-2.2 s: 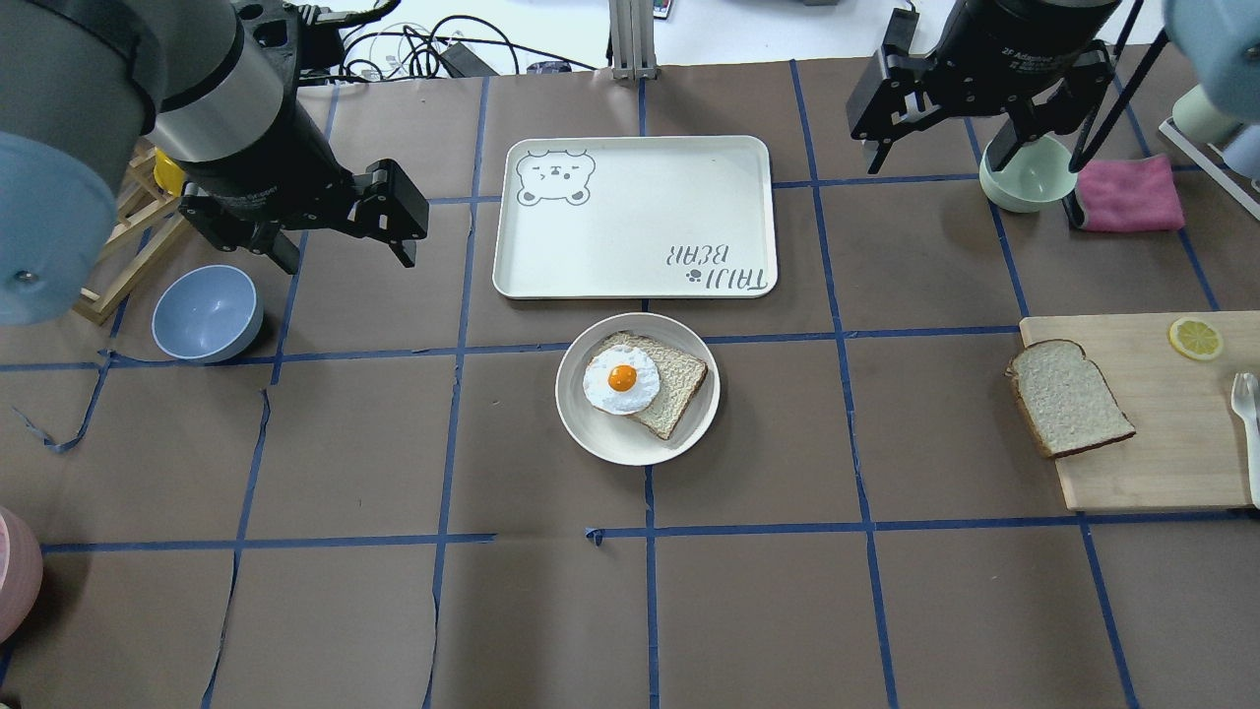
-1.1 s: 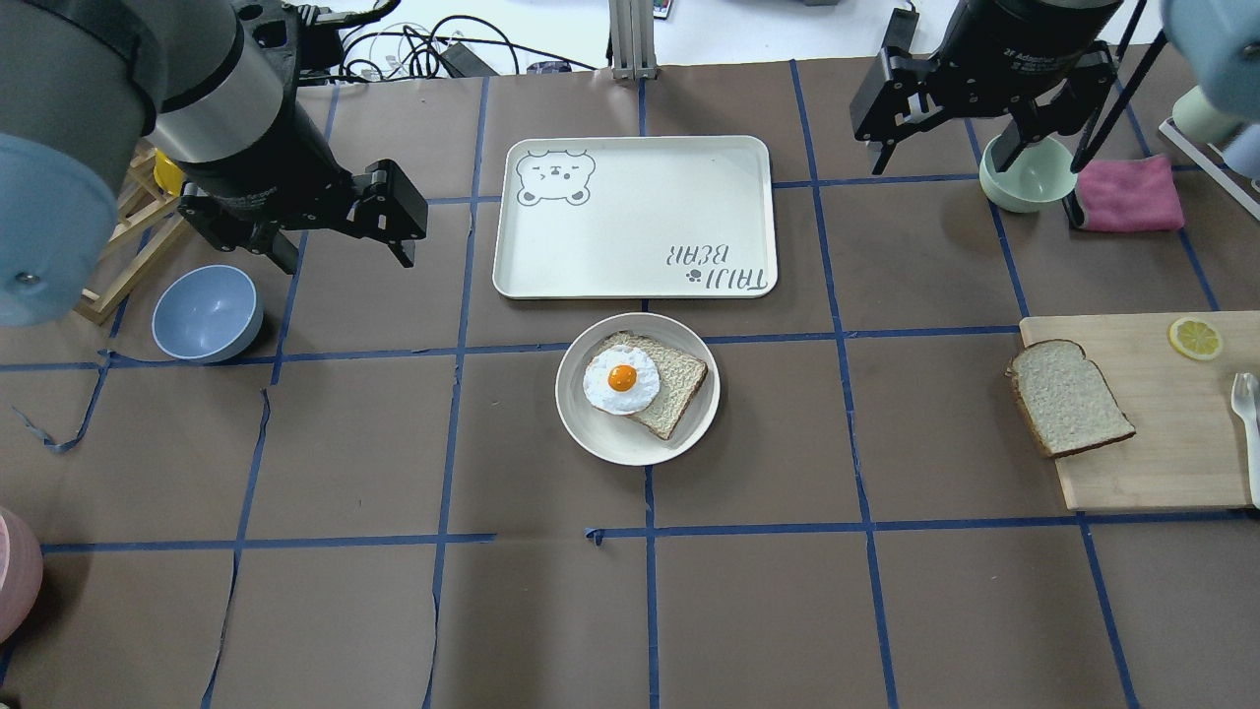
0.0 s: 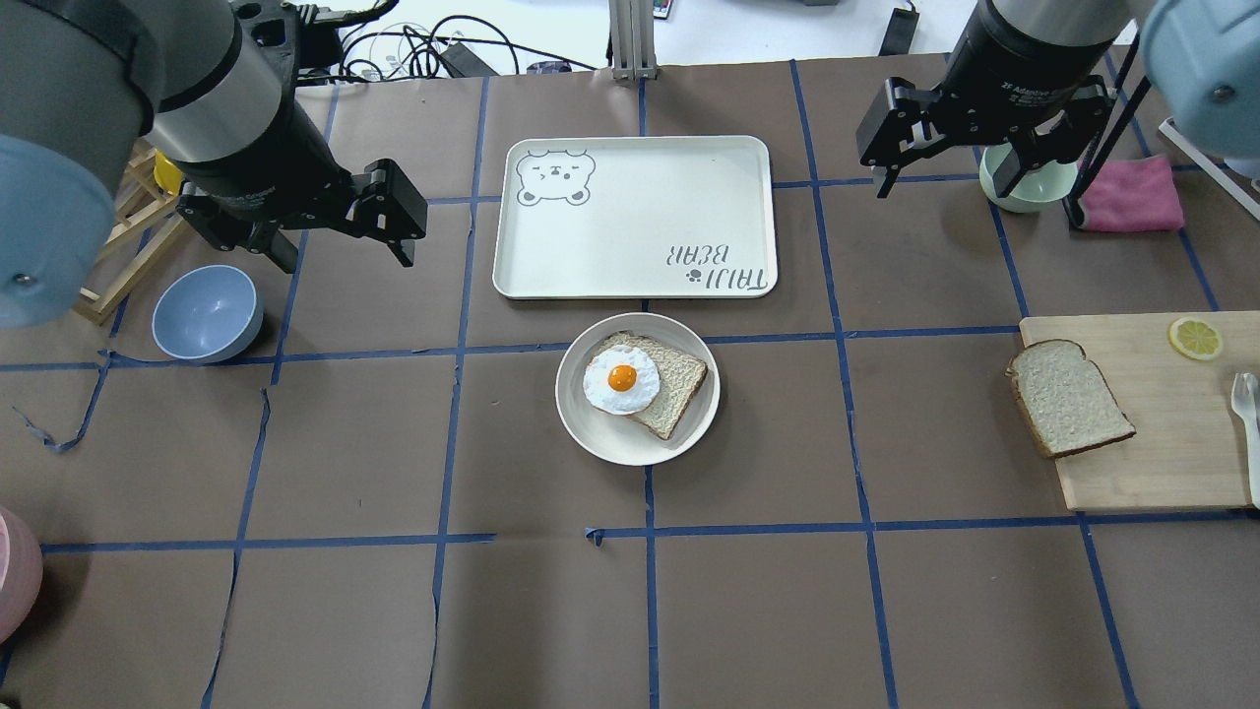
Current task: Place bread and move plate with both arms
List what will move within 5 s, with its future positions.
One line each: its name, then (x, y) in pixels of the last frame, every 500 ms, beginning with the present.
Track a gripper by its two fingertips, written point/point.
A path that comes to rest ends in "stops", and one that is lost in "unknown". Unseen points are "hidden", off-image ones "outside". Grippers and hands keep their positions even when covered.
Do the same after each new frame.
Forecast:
robot's right gripper: (885, 186)/(995, 188) (887, 187)/(996, 189) (887, 196)/(996, 198) (884, 206)/(992, 208) (891, 221)/(998, 221) (940, 303)/(1036, 298) (974, 380)/(1060, 378) (995, 401)/(1078, 394) (1004, 403)/(1082, 393) (1034, 402)/(1059, 399) (1041, 398)/(1047, 397)

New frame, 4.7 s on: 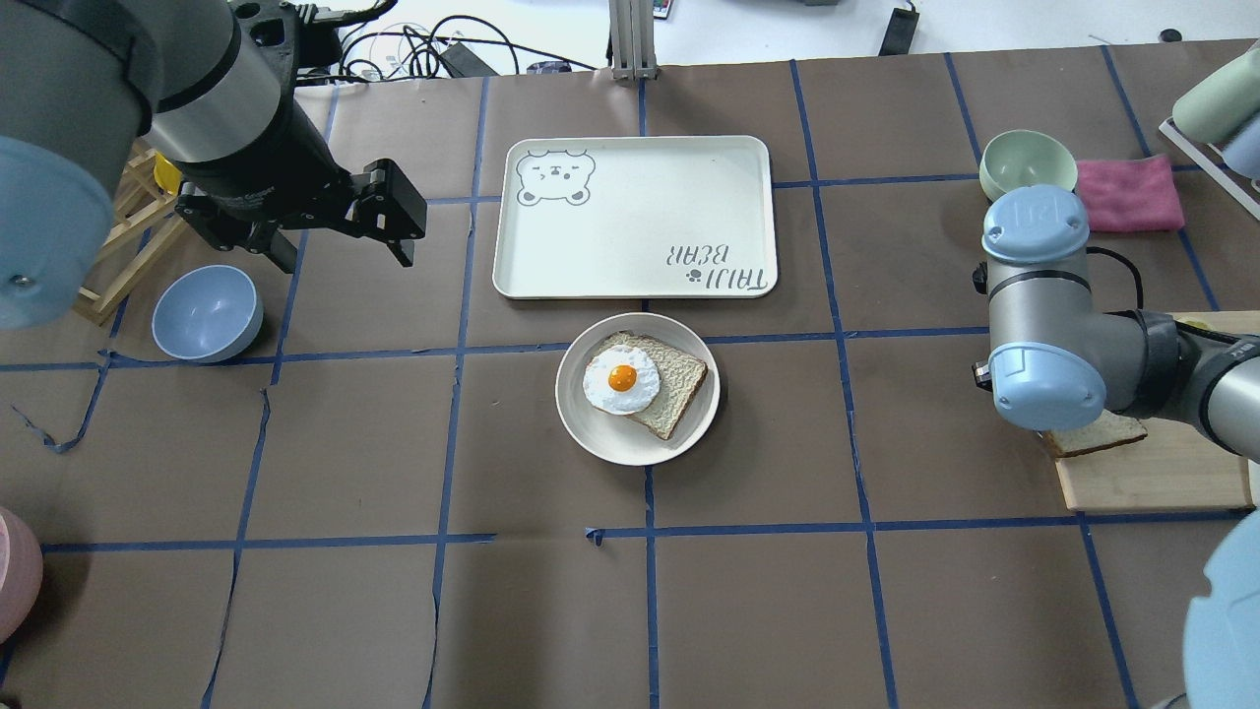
bread slice with dark crust: (1081, 400) (1079, 394) hidden hidden (808, 309) (732, 336) (656, 363) (646, 372) stops
robot's left gripper: (312, 253)/(415, 247) (312, 252)/(415, 247) (313, 252)/(415, 246) (312, 252)/(415, 246) (311, 252)/(414, 247) (311, 252)/(414, 247) (311, 252)/(414, 247) (311, 252)/(414, 247) (311, 252)/(414, 247) (309, 235)/(412, 229) (367, 250)/(458, 240)
robot's right gripper: (1036, 401)/(1054, 399) (1039, 385)/(1046, 384) (1013, 336)/(1019, 335) (915, 289)/(920, 289) (738, 289)/(743, 289) (648, 318)/(652, 320) (626, 340)/(630, 341) (627, 347)/(632, 349) (602, 323)/(657, 339) (659, 241)/(742, 248) (835, 208)/(937, 198)

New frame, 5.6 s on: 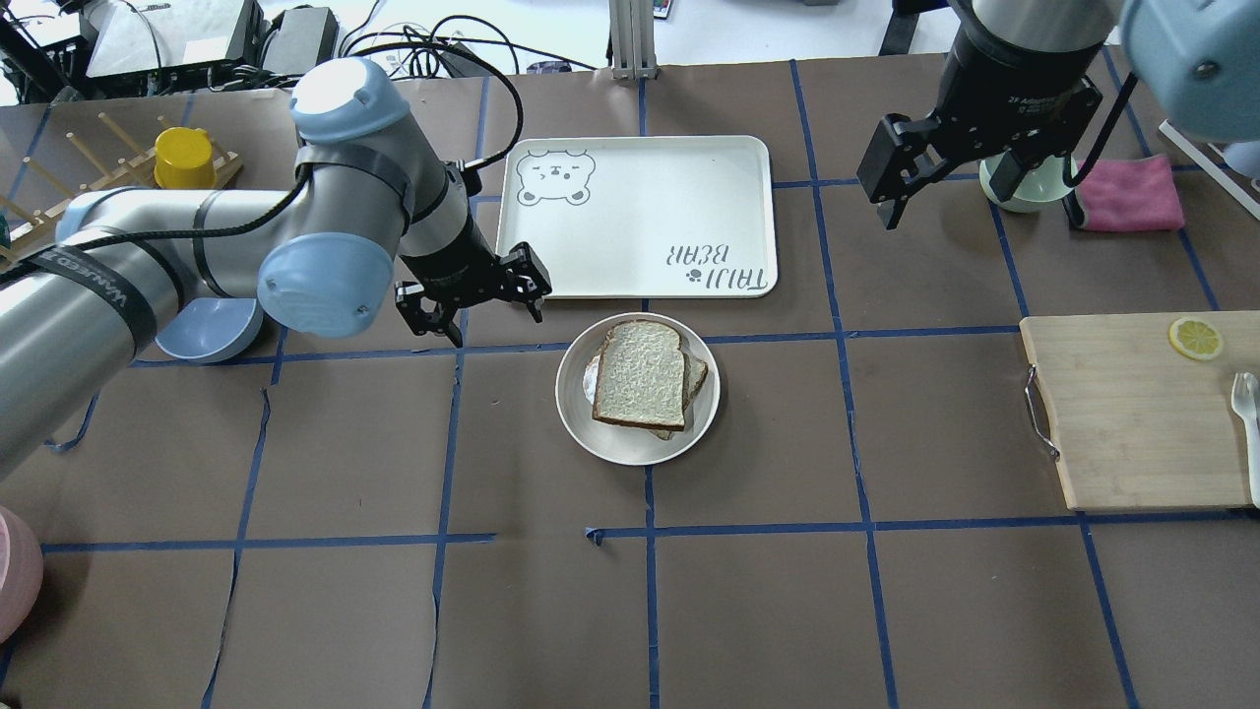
bread slice with dark crust: (640, 374) (640, 374) (640, 374) (642, 370) (645, 355) (639, 277) (630, 208) stops
round white plate: (638, 388) (638, 388) (638, 388) (639, 384) (641, 369) (635, 292) (624, 222) stops
fried egg: (620, 380) (620, 380) (620, 380) (622, 375) (623, 359) (614, 283) (607, 216) (610, 210) stops
pale bread slice: (652, 384) (652, 384) (652, 384) (653, 379) (655, 363) (647, 285) (638, 214) stops
robot's left gripper: (466, 326)/(538, 304) (512, 383)/(576, 361) (531, 402)/(583, 385) (567, 400)/(570, 399) (568, 381)/(571, 380) (562, 305)/(564, 304) (560, 237)/(562, 235) (567, 227)/(569, 225) (559, 230)/(574, 220) (507, 219)/(567, 185) (418, 228)/(505, 197)
robot's right gripper: (889, 217)/(994, 194) (864, 191)/(965, 171) (863, 195)/(965, 175) (863, 197)/(963, 179) (864, 198)/(969, 190) stops

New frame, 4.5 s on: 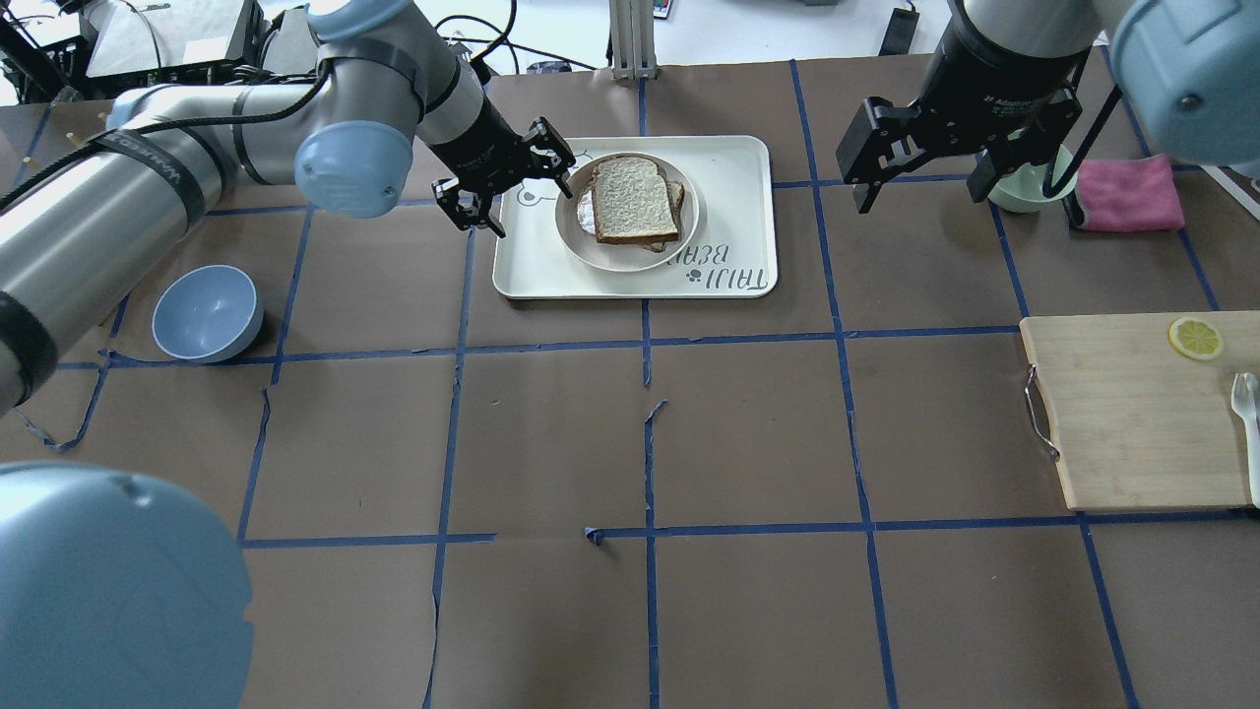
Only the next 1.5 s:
robot's left gripper: (511, 220)/(569, 186) (426, 225)/(510, 194) (326, 260)/(429, 250) (304, 242)/(408, 237)

